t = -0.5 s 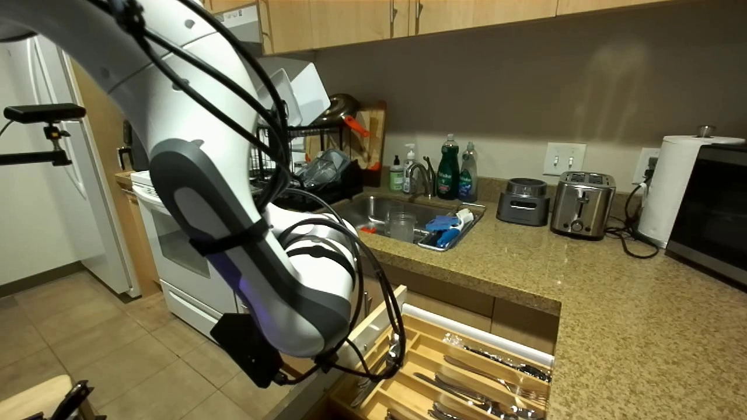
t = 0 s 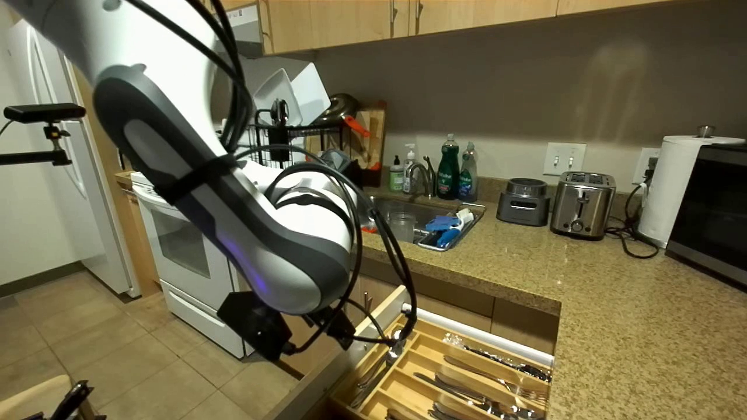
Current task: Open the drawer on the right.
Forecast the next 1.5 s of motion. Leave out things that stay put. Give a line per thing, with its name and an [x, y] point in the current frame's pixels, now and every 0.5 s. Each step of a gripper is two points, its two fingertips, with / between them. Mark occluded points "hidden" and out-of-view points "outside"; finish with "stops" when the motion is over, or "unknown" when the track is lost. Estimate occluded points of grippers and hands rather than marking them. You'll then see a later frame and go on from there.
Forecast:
gripper: [346, 346]/[315, 325] [337, 308]/[307, 291] [338, 280]/[308, 266] [336, 284]/[306, 269]

